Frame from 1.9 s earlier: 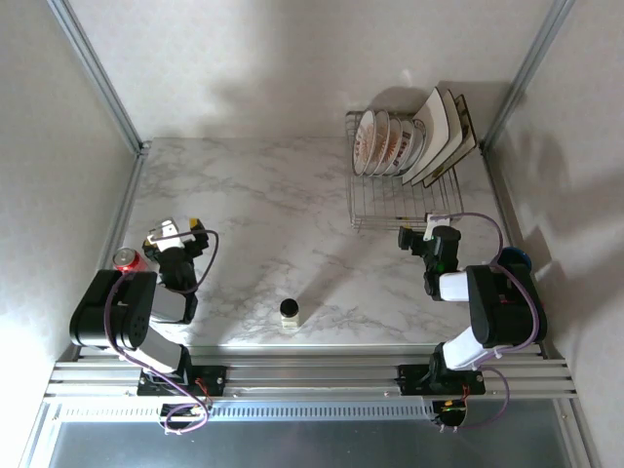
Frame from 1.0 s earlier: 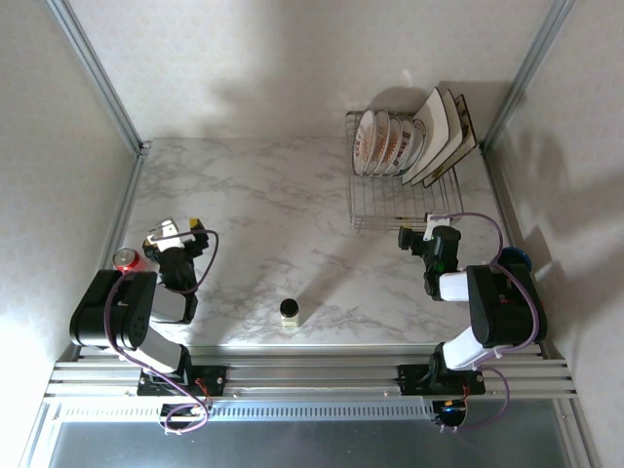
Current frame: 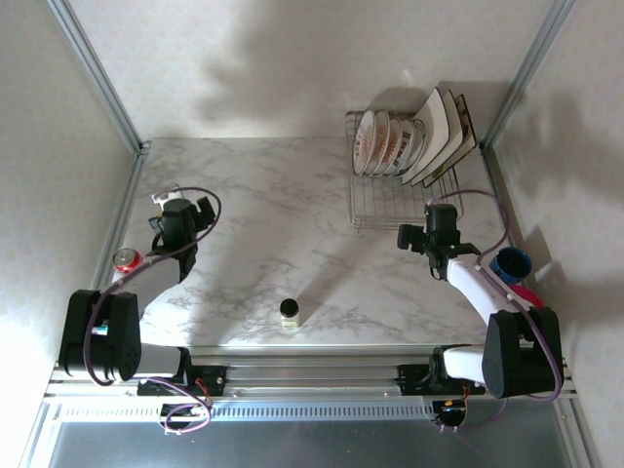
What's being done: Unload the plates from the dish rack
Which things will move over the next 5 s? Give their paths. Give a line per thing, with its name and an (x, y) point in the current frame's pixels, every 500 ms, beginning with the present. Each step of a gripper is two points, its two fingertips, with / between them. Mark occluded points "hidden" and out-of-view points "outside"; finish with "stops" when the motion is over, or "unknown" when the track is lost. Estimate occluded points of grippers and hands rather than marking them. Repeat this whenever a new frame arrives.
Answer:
round plate with orange sunburst: (364, 142) (364, 142) (364, 142) (364, 142) (363, 142) (363, 142) (363, 141) (363, 140) (365, 135) (360, 128) (342, 164)
robot's left gripper: (165, 214)/(199, 201) (194, 241)/(227, 232) (199, 242)/(232, 236) (200, 243)/(234, 237) (200, 241)/(234, 235) (199, 241)/(233, 235) (198, 242)/(232, 236) (195, 242)/(229, 235) (195, 246)/(229, 240) (196, 240)/(230, 236) (197, 235)/(232, 230)
robot's right gripper: (407, 234)/(441, 239) (404, 251)/(439, 257) (394, 189)/(431, 192) (360, 129)/(391, 125) (356, 130)/(379, 127) (358, 131)/(374, 130) (367, 129)/(371, 129) (368, 130)/(372, 129) (374, 119)/(378, 118) (373, 101)/(376, 101) (355, 159)/(358, 159)

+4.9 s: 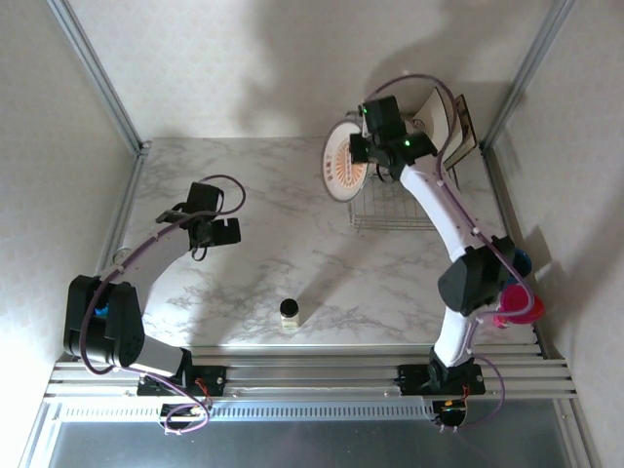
round plate with orange sunburst: (345, 161) (329, 175) (312, 188) (297, 187) (291, 187) (285, 187) (257, 177) (217, 158) (203, 163) (188, 168) (182, 170)
robot's left gripper: (196, 237)/(231, 232) (203, 223)/(237, 217) (246, 206)/(265, 199) (263, 205)/(271, 200) (267, 201)/(267, 201) (265, 200)/(266, 199) (236, 195)/(237, 194) (203, 182)/(203, 181) (185, 188)/(185, 187) stops
robot's right gripper: (360, 145)/(364, 145) (342, 185)/(344, 186) (331, 179)/(333, 180) (310, 177)/(312, 178) (307, 177)/(308, 177) (297, 169)/(315, 178) (356, 157)/(388, 162) (418, 197)/(456, 198) (420, 211)/(458, 211) (415, 206)/(452, 208) (406, 200)/(445, 201)

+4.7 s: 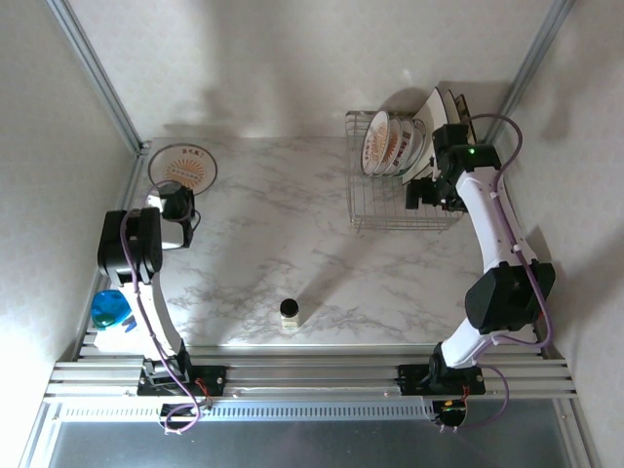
robot's left gripper: (184, 192)/(184, 191) (184, 187)/(184, 186) (184, 191)/(184, 190) (183, 191)/(180, 171) (181, 198)/(176, 170) (175, 209)/(178, 179) (170, 174)/(203, 160) (182, 192)/(218, 189) (182, 193)/(218, 191) (181, 197)/(218, 195) (180, 198)/(217, 197)
robot's right gripper: (416, 206)/(454, 208) (403, 202)/(441, 203) (402, 208)/(441, 208) (405, 207)/(445, 208) (404, 212)/(443, 213) (401, 208)/(439, 208) (387, 165)/(422, 166) (369, 136)/(399, 136) (368, 133)/(392, 134) (373, 135)/(389, 136) (382, 135)/(386, 135)

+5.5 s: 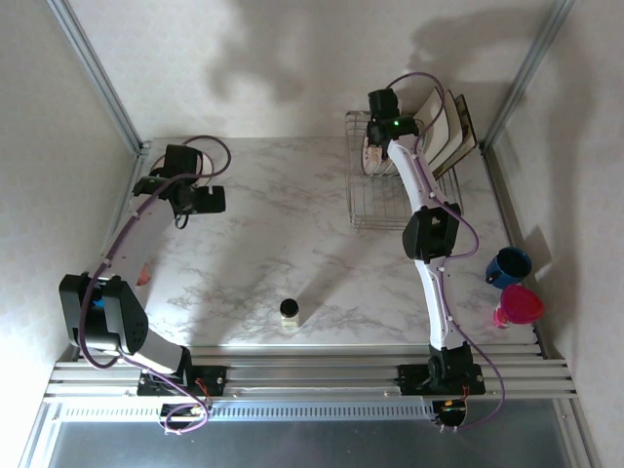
round plate with orange sunburst: (373, 141) (380, 133) (368, 148) (356, 164) (338, 175) (321, 187) (305, 182) (300, 182) (295, 181) (291, 180) (262, 168)
robot's left gripper: (179, 203)/(216, 201) (179, 204)/(216, 201) (180, 202)/(217, 199) (180, 202)/(217, 200) (186, 200)/(222, 196) (246, 183)/(266, 177) (268, 186)/(278, 181) (277, 186)/(278, 185) (278, 185)/(280, 185) (276, 185)/(277, 184) (243, 177)/(244, 176)
robot's right gripper: (385, 136)/(388, 136) (392, 123)/(395, 123) (383, 111)/(387, 111) (377, 159)/(380, 160) (353, 191)/(354, 192) (344, 186)/(345, 187) (328, 181)/(329, 182) (322, 180)/(323, 181) (313, 169)/(326, 180) (333, 171)/(355, 182) (411, 184)/(447, 190)

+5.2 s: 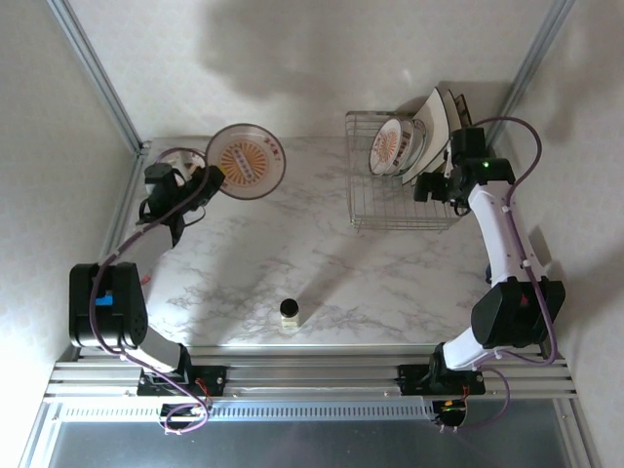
round plate with orange sunburst: (245, 161) (183, 164) (180, 163) (177, 162) (176, 164) (176, 169) stops
robot's left gripper: (223, 173)/(224, 171) (171, 185)/(171, 183) (163, 193)/(163, 191) (168, 181)/(168, 179) (169, 178)/(169, 176) (170, 184)/(170, 182) (171, 187)/(171, 180) (169, 188)/(172, 175) (168, 191)/(175, 176) (167, 195)/(176, 180) (167, 199)/(178, 184)
robot's right gripper: (424, 194)/(461, 200) (424, 201)/(462, 205) (423, 202)/(460, 207) (421, 204)/(458, 208) (420, 205)/(457, 210) (419, 208)/(455, 213) (418, 208)/(454, 213) (418, 208)/(454, 214) (416, 206)/(452, 211) (414, 205)/(449, 211) (412, 209)/(446, 215)

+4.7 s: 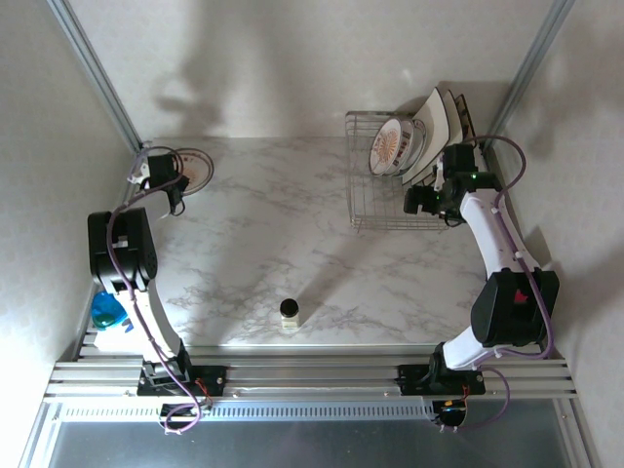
small round plate with orange sunburst: (386, 146) (386, 146) (386, 146) (386, 146) (386, 146) (386, 146) (384, 146) (382, 145) (383, 143) (388, 137) (375, 159)
robot's left gripper: (167, 195)/(176, 180) (167, 198)/(178, 183) (167, 193)/(187, 172) (189, 171)/(223, 163) (201, 181)/(236, 179) (204, 184)/(238, 182) (204, 184)/(238, 182) (205, 188)/(239, 186) (204, 193)/(238, 192) stops
robot's right gripper: (412, 207)/(447, 213) (412, 208)/(446, 214) (412, 208)/(446, 214) (397, 158)/(433, 162) (377, 139)/(406, 139) (382, 141)/(402, 141) (387, 135)/(398, 136) (392, 135)/(394, 135) (392, 134)/(395, 134) (401, 120)/(403, 120) (390, 157)/(392, 157)

